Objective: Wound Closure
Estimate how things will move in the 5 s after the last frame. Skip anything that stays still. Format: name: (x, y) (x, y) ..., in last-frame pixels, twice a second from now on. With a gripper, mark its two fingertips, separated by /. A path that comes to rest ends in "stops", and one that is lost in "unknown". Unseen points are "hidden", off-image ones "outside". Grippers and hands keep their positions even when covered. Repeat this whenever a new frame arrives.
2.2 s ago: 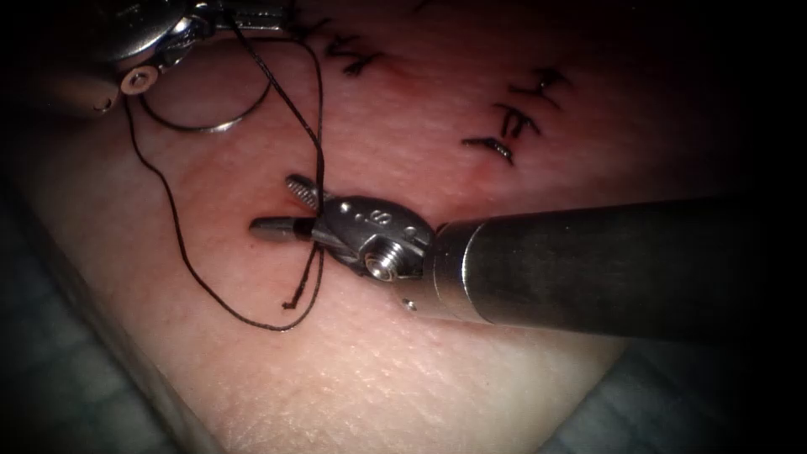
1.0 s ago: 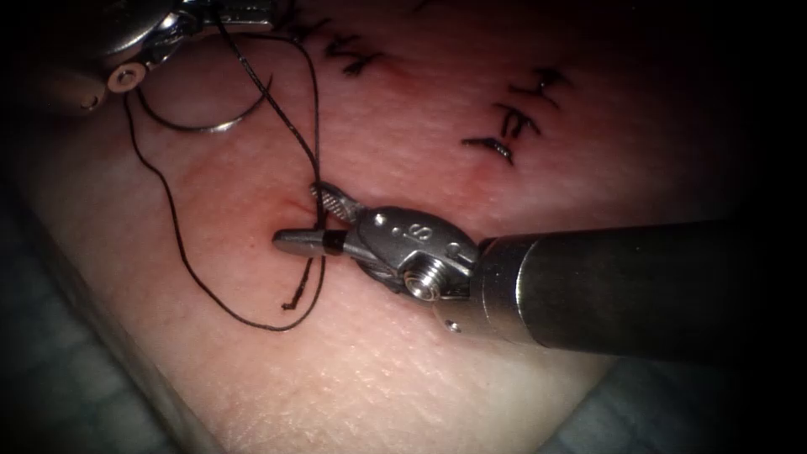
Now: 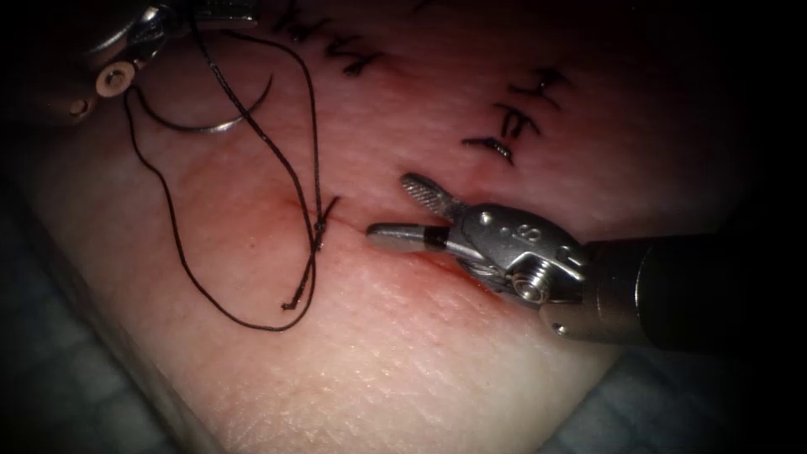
black suture thread: (235, 170) (231, 167) (228, 163) (225, 161) (222, 159) (221, 157) (222, 156) (223, 156) (221, 155) (222, 156) (251, 177)
right gripper: (403, 179)/(367, 232) (367, 179)/(332, 229) (331, 179)/(297, 227) (305, 170)/(270, 216) (285, 156)/(250, 201) (272, 151)/(238, 197) (263, 161)/(244, 186) (258, 170)/(253, 178) (287, 166)/(261, 206) (356, 183)/(325, 234) (470, 176)/(439, 227)

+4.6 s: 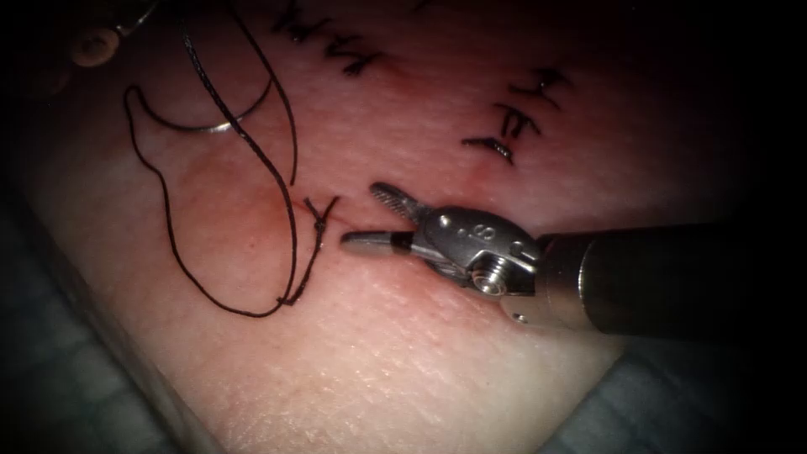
black suture thread: (222, 156) (258, 182) (286, 239) (309, 318) (318, 346) (317, 349) (313, 347) stops
left gripper: outside (412, 62)/(409, 84) (481, 181)/(475, 203) (595, 380)/(586, 400) outside (467, 392)/(425, 452) (417, 362)/(387, 417) (342, 317)/(323, 370) (295, 277)/(267, 360) (264, 176)/(243, 270) (252, 180)/(238, 277)
right gripper: (372, 188)/(340, 240) (494, 173)/(464, 224) (557, 151)/(528, 200) (580, 122)/(554, 169) (586, 124)/(558, 169) (580, 126)/(552, 171) (569, 128)/(540, 175) (557, 128)/(527, 177) (544, 124)/(515, 175) (520, 119)/(499, 186) (507, 115)/(483, 189)

